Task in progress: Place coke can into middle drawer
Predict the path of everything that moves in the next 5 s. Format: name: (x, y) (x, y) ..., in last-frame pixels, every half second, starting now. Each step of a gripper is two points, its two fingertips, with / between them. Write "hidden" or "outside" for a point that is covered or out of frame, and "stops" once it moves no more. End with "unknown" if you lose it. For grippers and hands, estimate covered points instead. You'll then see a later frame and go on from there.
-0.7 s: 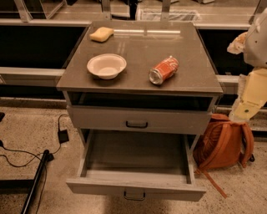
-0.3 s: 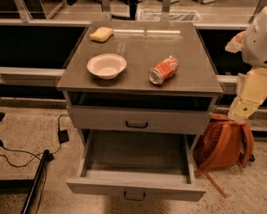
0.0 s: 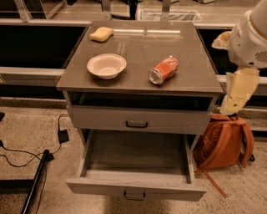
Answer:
red coke can: (164, 70) (164, 70) (164, 70) (164, 70) (164, 70) (163, 71) (168, 73) (172, 81) (171, 99) (168, 108) (167, 130)
robot gripper: (212, 46)/(223, 113) (184, 39)/(205, 101) (160, 42)/(190, 92) (144, 50)/(179, 89) (144, 59)/(171, 88) (145, 67)/(163, 87) (149, 68)/(164, 88) (153, 73)/(165, 94) (151, 90)/(159, 112) (149, 99)/(155, 119) (150, 122)/(154, 140)

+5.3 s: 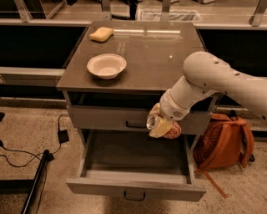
red coke can: (164, 126) (161, 130) (152, 139) (153, 146) (154, 153) (154, 158) (152, 160) (151, 163) (151, 164) (149, 161) (144, 162)
robot gripper: (148, 118)/(151, 136) (146, 122)/(149, 139) (140, 130)/(140, 145) (142, 136)/(142, 152) (143, 143)/(143, 159) (144, 148)/(144, 164) (143, 150)/(142, 167) (143, 153)/(141, 169) (143, 153)/(141, 170) (145, 148)/(141, 170) (149, 141)/(142, 178)

